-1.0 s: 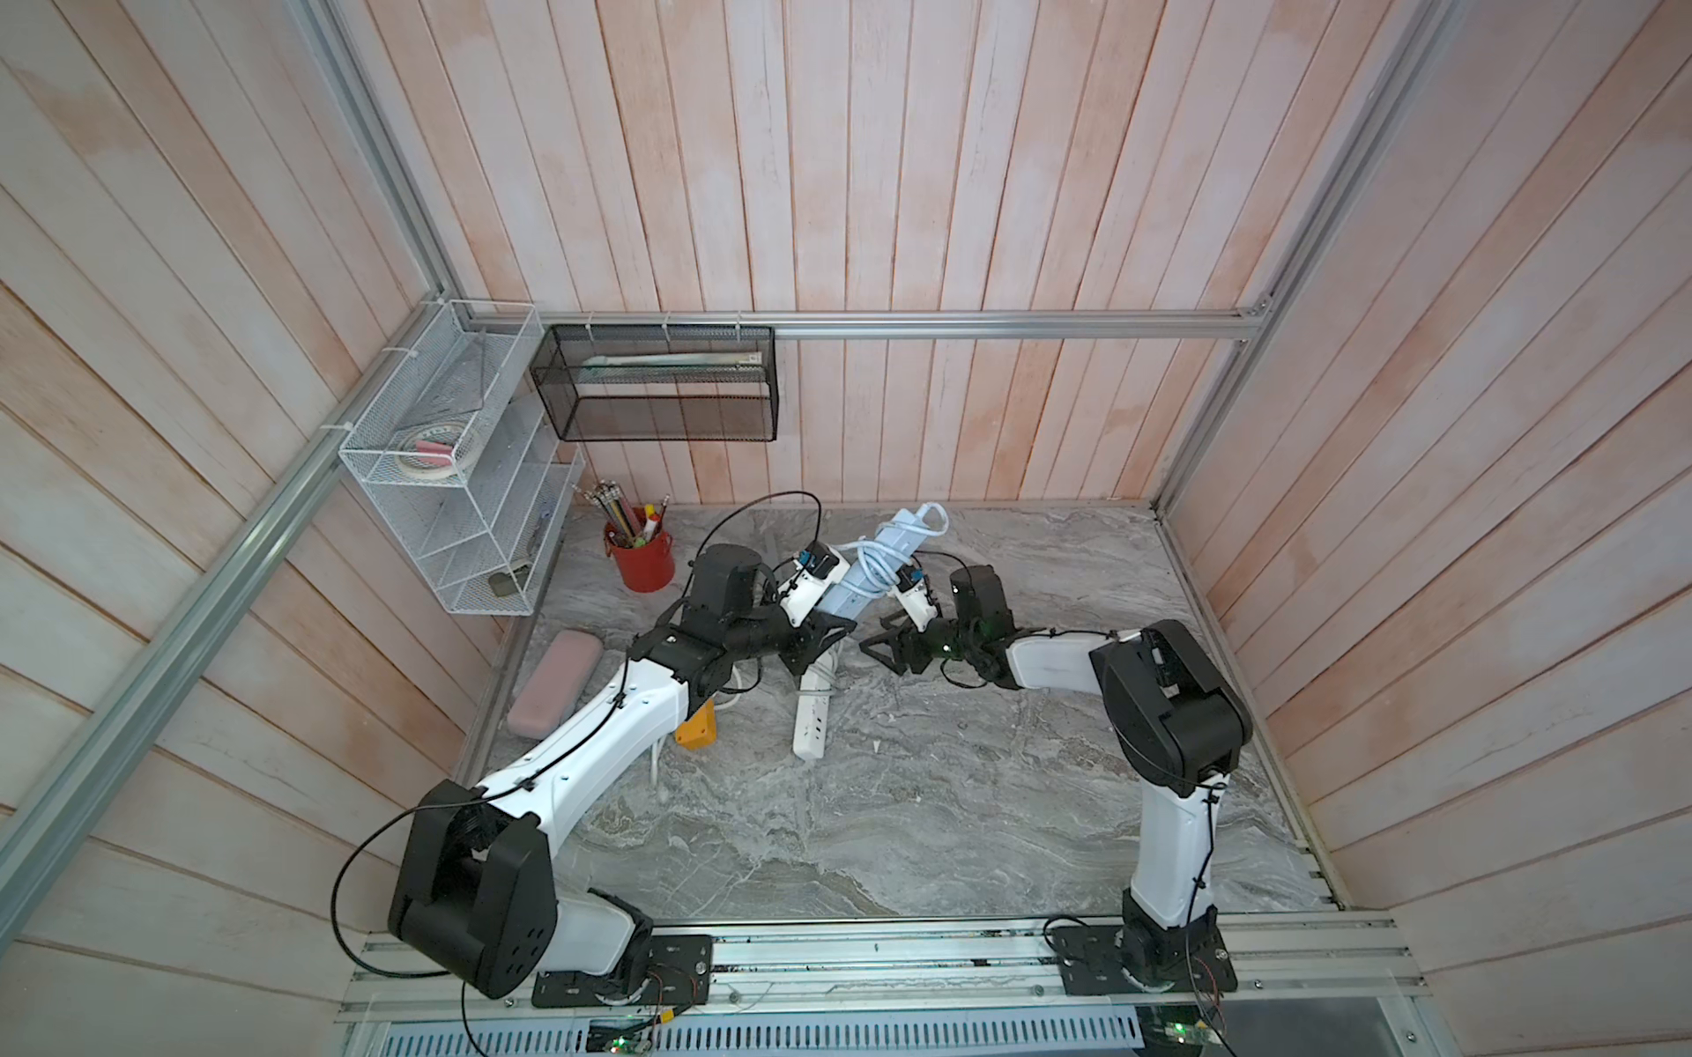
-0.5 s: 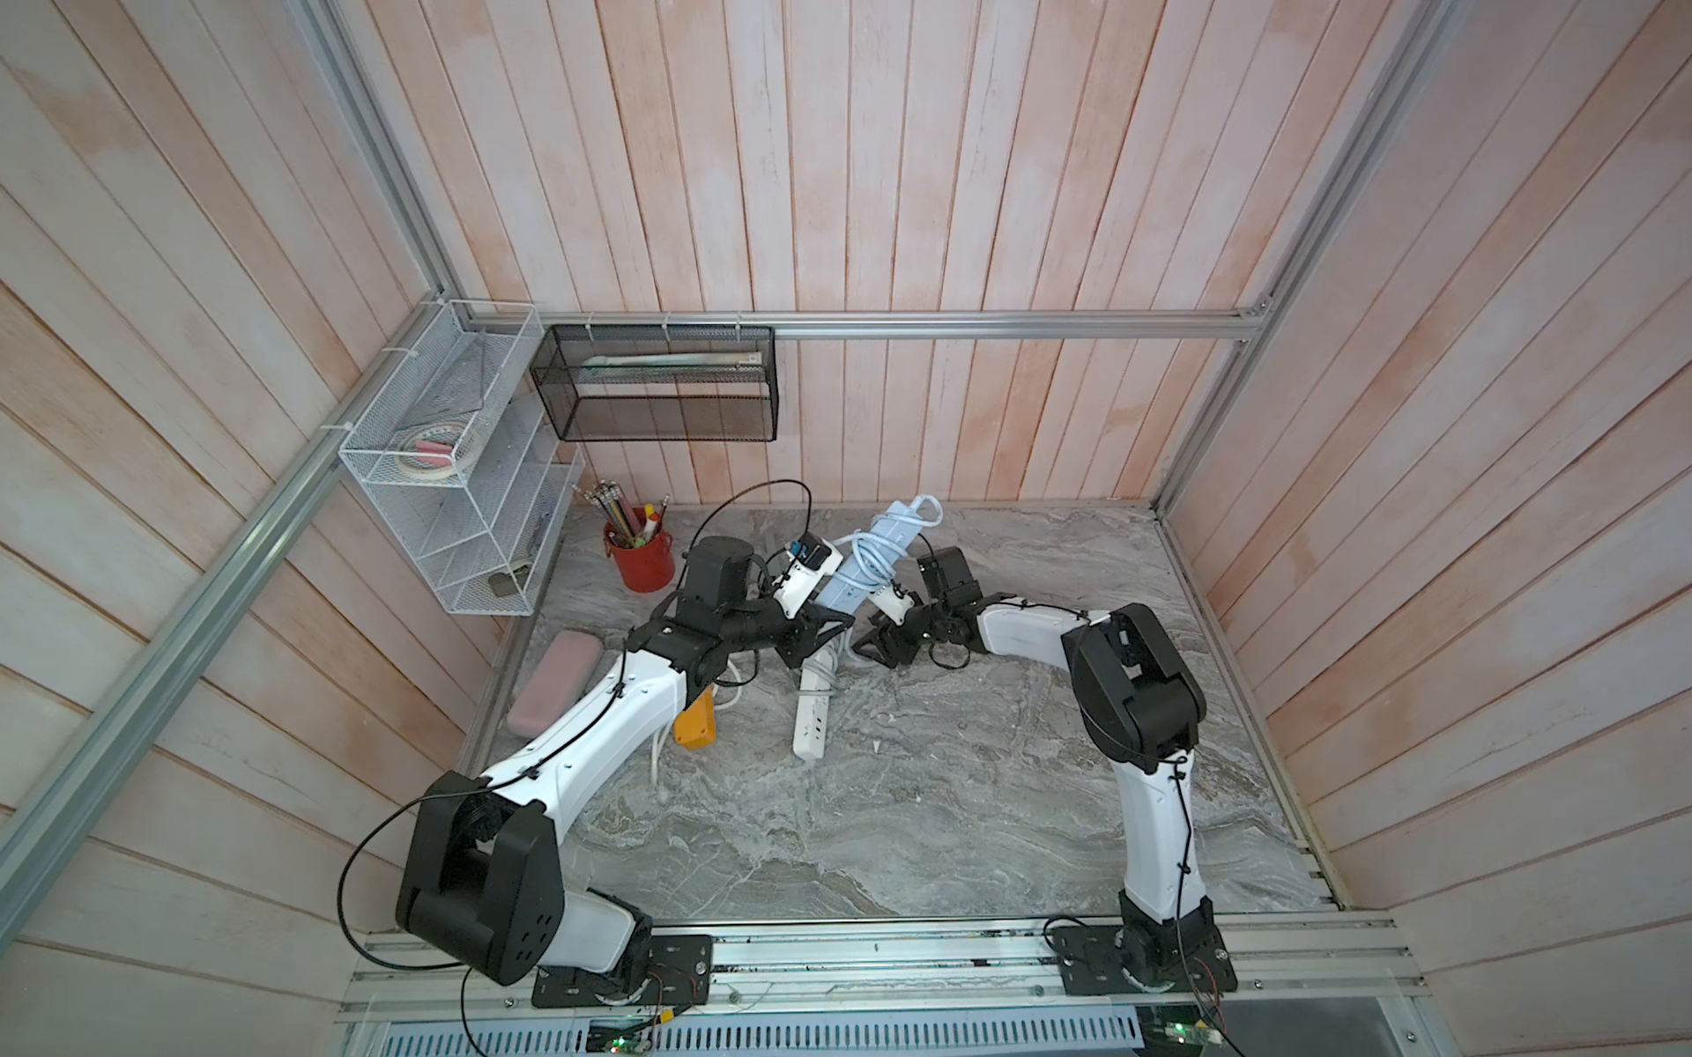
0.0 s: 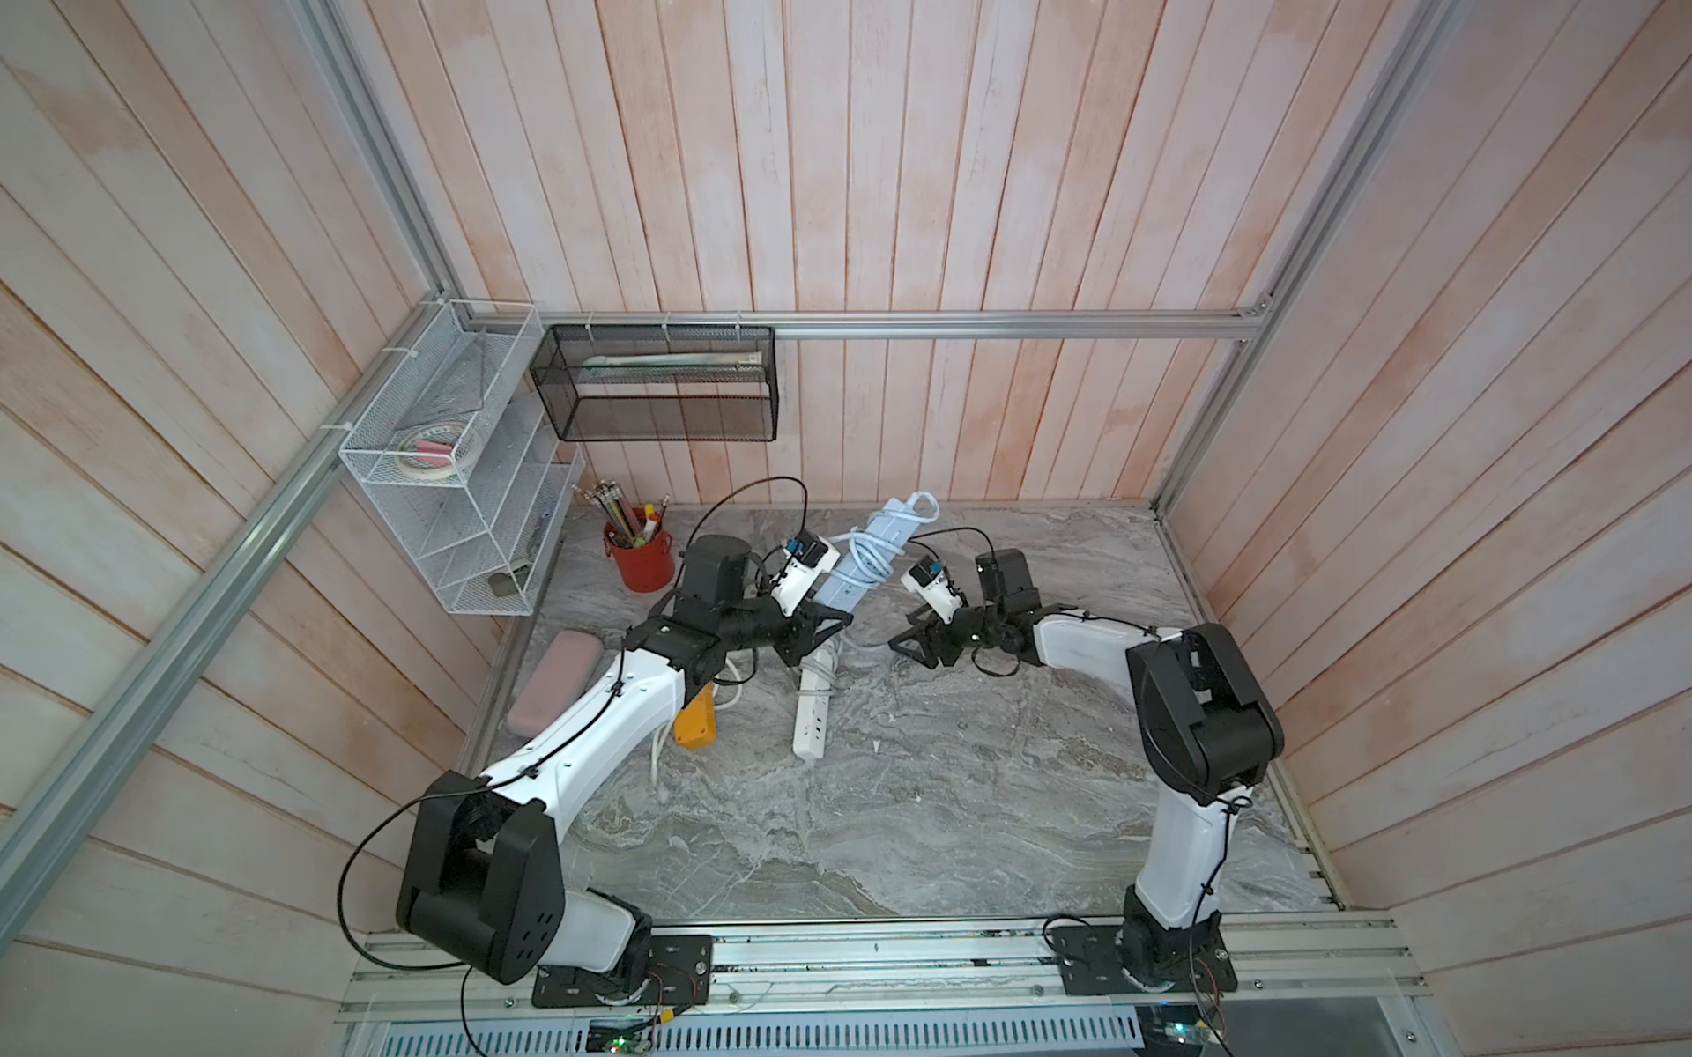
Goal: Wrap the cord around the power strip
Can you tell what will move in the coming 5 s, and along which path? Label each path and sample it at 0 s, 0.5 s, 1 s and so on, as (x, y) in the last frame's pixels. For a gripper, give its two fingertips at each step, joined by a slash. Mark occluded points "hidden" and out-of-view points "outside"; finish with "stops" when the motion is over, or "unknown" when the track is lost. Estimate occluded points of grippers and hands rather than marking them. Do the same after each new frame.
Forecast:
light blue power strip with cord: (867, 560) (861, 550) (847, 539) (784, 517) (807, 521) (890, 587) (923, 629) (912, 639) (947, 637) (973, 661) (951, 656)
robot's left gripper: (840, 606)/(850, 618) (842, 597)/(852, 609) (836, 589)/(848, 598) (780, 555)/(793, 557) (781, 551)/(796, 557) (862, 612)/(872, 625) (896, 662)/(902, 677) (890, 673)/(898, 684) (916, 673)/(931, 682) (948, 701)/(963, 707) (938, 692)/(953, 694)
robot's right gripper: (889, 645)/(906, 623) (851, 645)/(865, 624) (862, 647)/(864, 644) (895, 653)/(898, 651) (951, 608)/(954, 606) (955, 504)/(958, 501) (950, 527)/(952, 523) (931, 600)/(932, 599) (954, 640)/(955, 641) (985, 669)/(987, 671) (984, 641)/(1012, 664)

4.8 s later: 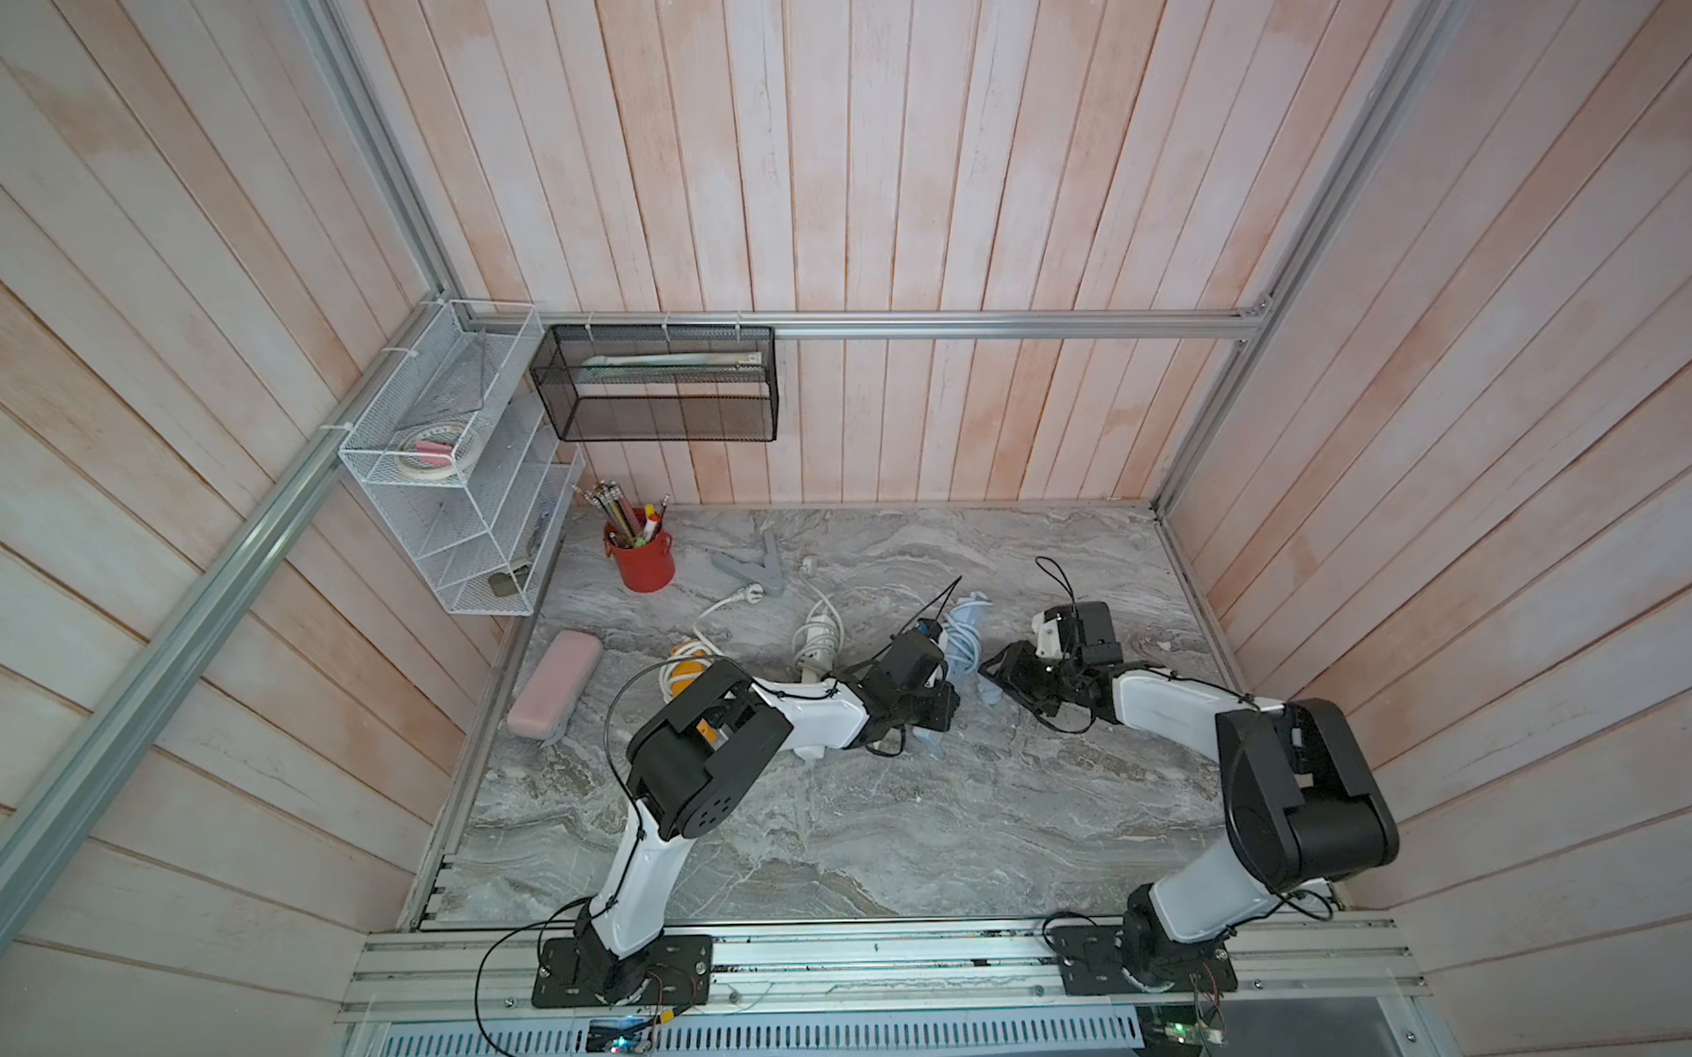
robot's left gripper: (940, 699)/(956, 702) (939, 690)/(954, 692) (919, 684)/(950, 686) (879, 629)/(916, 634) (869, 638)/(905, 645) (837, 624)/(875, 633) (684, 626)/(736, 628) (591, 661)/(647, 648) (602, 648)/(667, 638) stops
robot's right gripper: (982, 669)/(1001, 685) (962, 618)/(992, 642) (939, 608)/(962, 623) (928, 604)/(961, 615) (926, 602)/(968, 614) (942, 589)/(988, 599) (1070, 601)/(1132, 609) (1099, 641)/(1160, 653) stops

